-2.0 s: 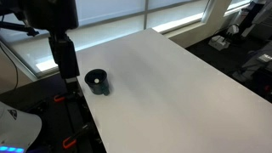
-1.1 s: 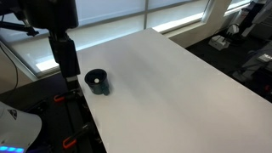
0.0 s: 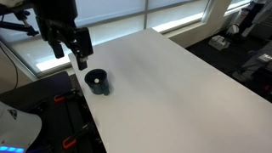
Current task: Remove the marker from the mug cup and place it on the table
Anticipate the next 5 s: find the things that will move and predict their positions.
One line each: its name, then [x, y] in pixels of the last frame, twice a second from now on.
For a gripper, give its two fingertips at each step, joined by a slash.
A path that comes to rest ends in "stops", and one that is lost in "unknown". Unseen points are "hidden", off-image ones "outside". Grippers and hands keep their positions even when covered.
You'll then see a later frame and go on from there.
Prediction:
gripper: [84, 68]/[62, 58] [99, 63]/[72, 60] [101, 73]/[72, 74] [105, 71]/[78, 73] [104, 76]/[80, 79] [106, 75]/[85, 80] [105, 76]/[85, 81] [105, 76]/[85, 81] [107, 74]/[89, 80] [105, 77]/[90, 81] [104, 77]/[92, 80]

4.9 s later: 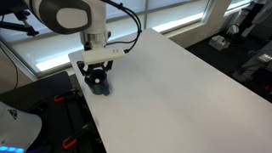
white marker with red cap: [98, 82] [99, 82] [100, 83] [101, 83] [102, 83] [103, 82] [102, 81] [102, 76] [102, 70] [102, 63] [109, 51]
dark green mug: [97, 82] [97, 82] [99, 83] [101, 84] [104, 85] [105, 85] [105, 85] [106, 83] [107, 80] [108, 78] [108, 78]
gripper: [104, 77]/[92, 80] [105, 77]/[92, 81] [107, 79]/[96, 82] [105, 84]/[101, 85] [103, 85]/[102, 86] [103, 85]/[103, 86] [103, 85]/[103, 85] [103, 79]/[102, 79] [104, 73]/[104, 73] [100, 69]/[100, 69] [105, 56]/[105, 56]

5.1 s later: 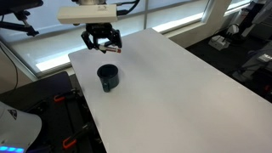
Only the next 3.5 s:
white marker with red cap: [110, 49] [129, 43] hidden hidden hidden hidden hidden [164, 106]
gripper: [107, 55]/[107, 55] [127, 48]/[126, 48] [135, 66]/[134, 66] [133, 81]/[132, 81] [131, 91]/[130, 91] [130, 100]/[129, 100] [133, 101]/[124, 100] [133, 101]/[124, 100]

